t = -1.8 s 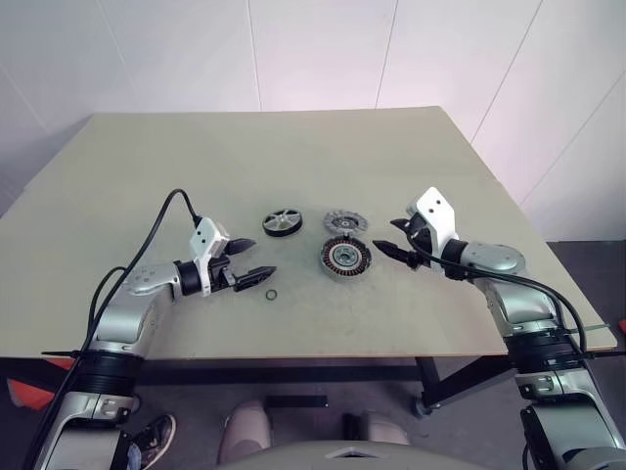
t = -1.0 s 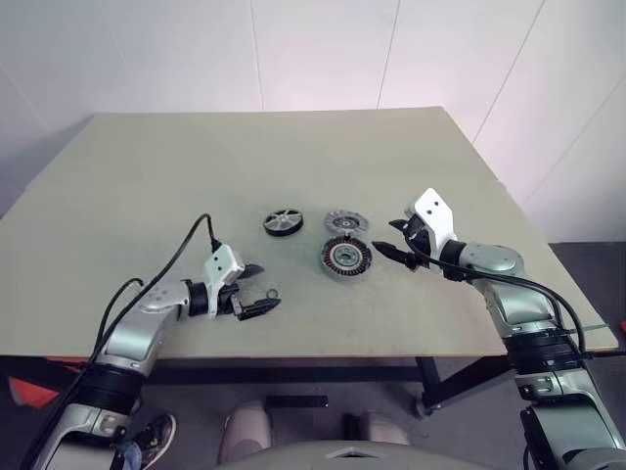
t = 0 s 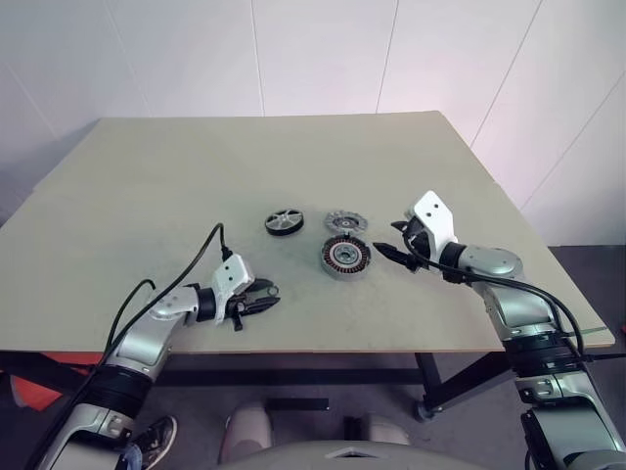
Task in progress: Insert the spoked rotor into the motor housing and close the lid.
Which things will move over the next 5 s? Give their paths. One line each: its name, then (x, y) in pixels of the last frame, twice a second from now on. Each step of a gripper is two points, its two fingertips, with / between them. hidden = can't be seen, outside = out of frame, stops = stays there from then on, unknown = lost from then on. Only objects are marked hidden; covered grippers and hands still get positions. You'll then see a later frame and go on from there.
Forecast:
small metal ring: (273, 291) (272, 288) (271, 286) (270, 284) (270, 284) (270, 284) (270, 284) (270, 276) (270, 276) (275, 278) (281, 281)
left gripper: (274, 284)/(281, 299) (271, 269)/(280, 285) (268, 253)/(279, 271) (266, 251)/(278, 268) (264, 271)/(273, 290) (264, 275)/(274, 296) (264, 276)/(271, 289) (264, 276)/(266, 278) (258, 270)/(259, 272) (266, 272)/(269, 278) (273, 274)/(278, 284)

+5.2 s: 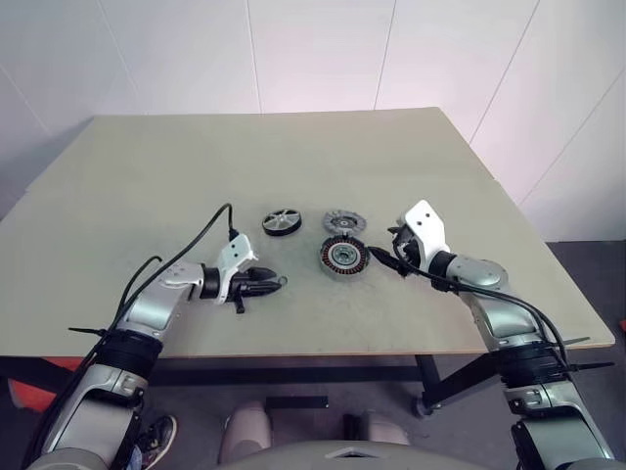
small metal ring: (282, 281) (283, 280) (284, 279) (292, 271) (327, 248) (347, 256) (348, 256) (347, 257) (339, 262) stops
left gripper: (277, 274)/(282, 285) (280, 274)/(285, 284) (282, 273)/(287, 283) (290, 265)/(295, 275) (325, 240)/(330, 250) (346, 250)/(352, 258) (346, 236)/(354, 256) (323, 210)/(332, 223) (283, 213)/(296, 225) (283, 214)/(295, 226) (274, 220)/(287, 232)
right gripper: (386, 229)/(367, 247) (389, 230)/(369, 247) (391, 231)/(371, 248) (391, 232)/(371, 249) (392, 236)/(373, 253) (397, 240)/(377, 256) (398, 237)/(377, 254) (390, 231)/(370, 249) (364, 215)/(346, 241) (356, 218)/(340, 244) (341, 218)/(324, 246)

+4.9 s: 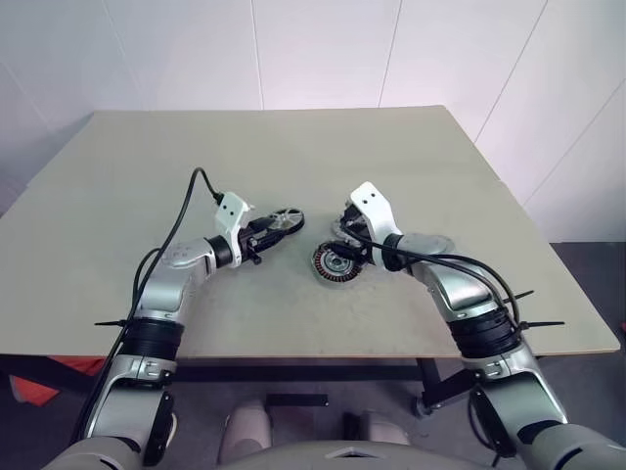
left gripper: (275, 219)/(288, 232) (272, 221)/(285, 233) (267, 224)/(281, 235) (264, 228)/(279, 238) stops
right gripper: (343, 216)/(325, 245) (332, 222)/(320, 252) (327, 228)/(318, 258) (324, 230)/(321, 251) (324, 231)/(319, 255) (318, 229)/(309, 256) (319, 230)/(312, 253) (321, 231)/(315, 253) (325, 232)/(320, 255) stops

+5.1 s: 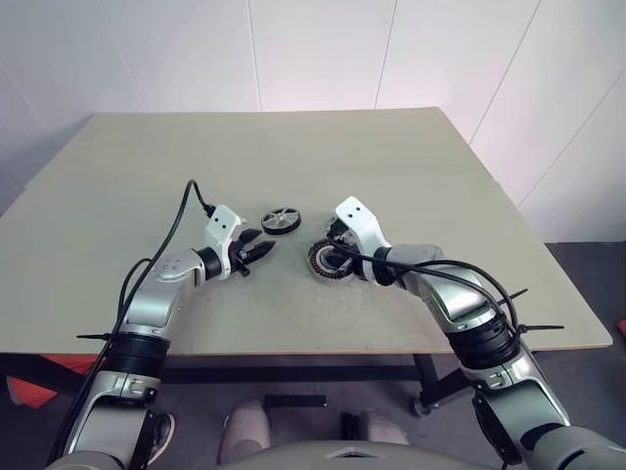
spoked rotor: (283, 222) (283, 222) (283, 222) (283, 222) (283, 222) (283, 222) (283, 222) (284, 221) (288, 216) (292, 212) (299, 211)
round gray motor lid: (346, 227) (346, 227) (346, 227) (346, 227) (346, 227) (346, 227) (346, 227) (347, 227) (350, 228) (353, 228) (360, 230)
left gripper: (262, 230)/(276, 241) (262, 232)/(275, 242) (262, 234)/(275, 245) (261, 234)/(274, 245) (260, 234)/(273, 245) (261, 234)/(273, 245) (261, 234)/(274, 245) (265, 230)/(276, 241) (276, 219)/(280, 230) (287, 209)/(285, 220) (293, 205)/(290, 215)
right gripper: (329, 235)/(324, 258) (329, 231)/(323, 256) (331, 222)/(327, 244) (326, 231)/(322, 252) (324, 237)/(320, 257) (328, 239)/(323, 257) (331, 241)/(326, 257) (335, 239)/(330, 254) (341, 234)/(336, 246) (347, 228)/(342, 238) (350, 225)/(345, 234)

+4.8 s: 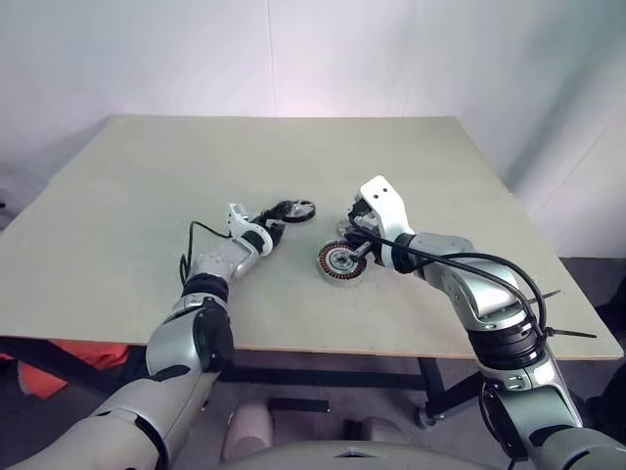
spoked rotor: (296, 211) (303, 211) (309, 212) (317, 214) (336, 233) (346, 254) (343, 260) (347, 262) (347, 262) (346, 261) (342, 259)
left gripper: (292, 204)/(289, 215) (294, 207)/(293, 215) (295, 210)/(297, 215) (301, 211)/(302, 220) (317, 230)/(316, 240) (328, 241)/(326, 253) (312, 232)/(304, 249) (286, 204)/(281, 218) (279, 208)/(274, 221) (272, 213)/(268, 226) (269, 219)/(264, 231)
right gripper: (349, 225)/(344, 235) (351, 224)/(346, 234) (353, 223)/(348, 232) (381, 222)/(375, 231) (421, 225)/(416, 234) (436, 227)/(431, 236) (431, 224)/(426, 233) (355, 228)/(346, 242) (374, 227)/(372, 240) (375, 233)/(372, 243) (365, 238)/(359, 246)

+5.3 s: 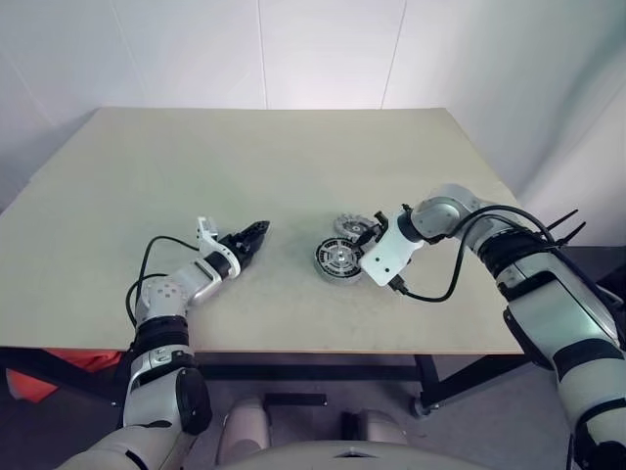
spoked rotor: (339, 258) (335, 239) (306, 240) (300, 254) (303, 255) (301, 255) (298, 255) (298, 255) (298, 255) (301, 256) (303, 257)
motor housing with copper coils: (338, 260) (334, 241) (305, 243) (300, 257) stops
round gray motor lid: (355, 227) (373, 244) (347, 241) (344, 245) (348, 246) (346, 245) (341, 242) (336, 232) (311, 238) (299, 248) (302, 248)
left gripper: (270, 221)/(265, 233) (270, 223)/(265, 235) (269, 223)/(265, 234) (269, 223)/(265, 233) (275, 223)/(270, 234) (283, 224)/(276, 235) (279, 225)/(273, 235) (279, 226)/(273, 235) (268, 223)/(263, 231) (260, 220)/(256, 229) (259, 220)/(255, 228)
right gripper: (360, 237)/(354, 245) (357, 241)/(352, 253) (329, 234)/(324, 244) (338, 225)/(331, 233) (367, 215)/(359, 226) (362, 254)/(368, 263) (347, 237)/(355, 250) (329, 212)/(341, 232) (306, 211)/(318, 228) (308, 225)/(300, 240) (322, 229)/(295, 247)

